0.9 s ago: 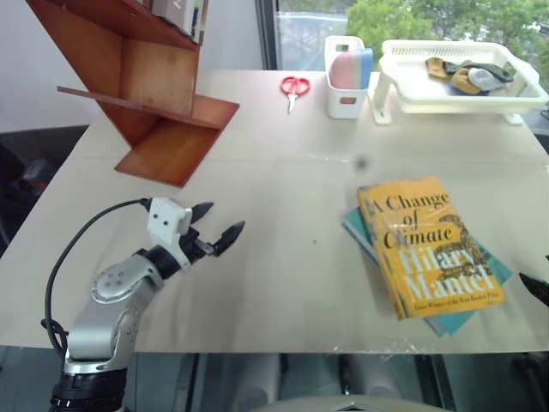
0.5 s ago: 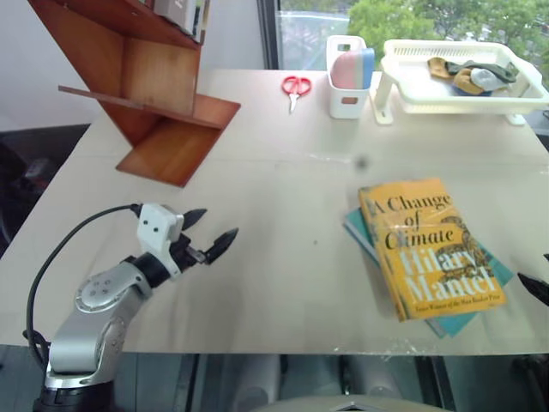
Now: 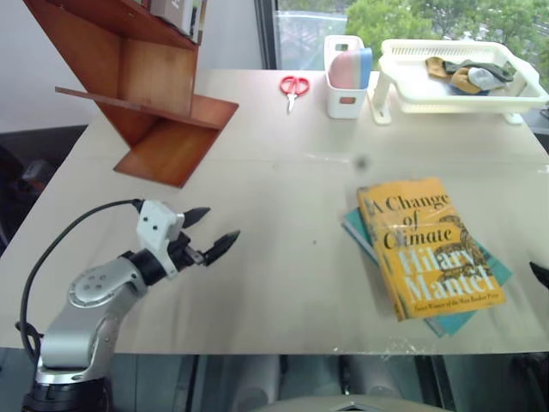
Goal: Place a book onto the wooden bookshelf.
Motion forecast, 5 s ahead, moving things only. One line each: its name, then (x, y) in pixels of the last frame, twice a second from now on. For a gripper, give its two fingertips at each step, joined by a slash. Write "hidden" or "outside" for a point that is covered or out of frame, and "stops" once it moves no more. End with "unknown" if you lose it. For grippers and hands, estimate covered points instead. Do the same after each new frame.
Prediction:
yellow paperback book: (429, 247) (394, 237) (359, 227) (340, 221) (335, 219) (307, 221) (300, 222) (298, 222) (311, 221) (312, 217) (294, 183)
teal book: (426, 252) (393, 242) (360, 232) (341, 226) (336, 225) (335, 225) (340, 225) (338, 225) (349, 226) stops
left gripper: (240, 230)/(211, 208) (223, 234)/(204, 202) (206, 239)/(197, 196) (206, 243)/(200, 201) (202, 243)/(196, 200) (190, 248)/(183, 203) (205, 245)/(191, 212) (243, 236)/(232, 232) (268, 219)/(261, 230) (290, 214)/(281, 228) (275, 188)/(266, 195)
right gripper: (529, 262)/(547, 243) (475, 244)/(499, 228) (420, 225)/(449, 214) (399, 223)/(428, 209) (386, 214)/(414, 193) (346, 200)/(370, 174) (370, 199)/(394, 171) (428, 231)/(430, 187) (440, 258)/(435, 206) (444, 267)/(445, 219) (450, 254)/(453, 210)

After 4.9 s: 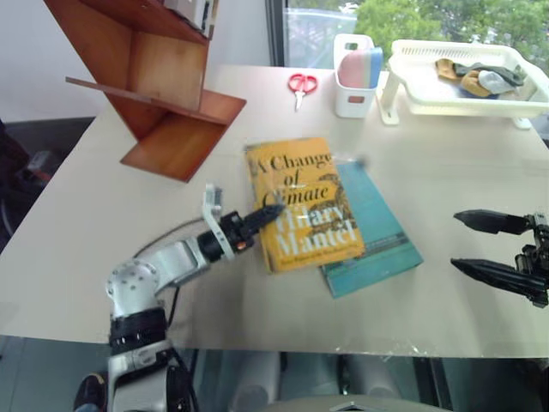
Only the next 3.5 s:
yellow paperback book: (303, 203) (258, 102) (200, 74) (156, 78) (137, 79) (125, 85) (125, 82) (118, 84)
left gripper: (286, 206)/(278, 218) (231, 118)/(217, 101) (173, 89)/(163, 63) (136, 90)/(131, 66) (115, 90)/(107, 61) (93, 93)/(81, 57) (44, 107)/(27, 70) (110, 156)/(79, 118)
right gripper: (450, 260)/(453, 215) (448, 232)/(451, 190) (456, 207)/(455, 166) (464, 192)/(460, 150) (467, 186)/(462, 144) (470, 184)/(463, 142) (463, 177)/(455, 135) (457, 188)/(451, 150)

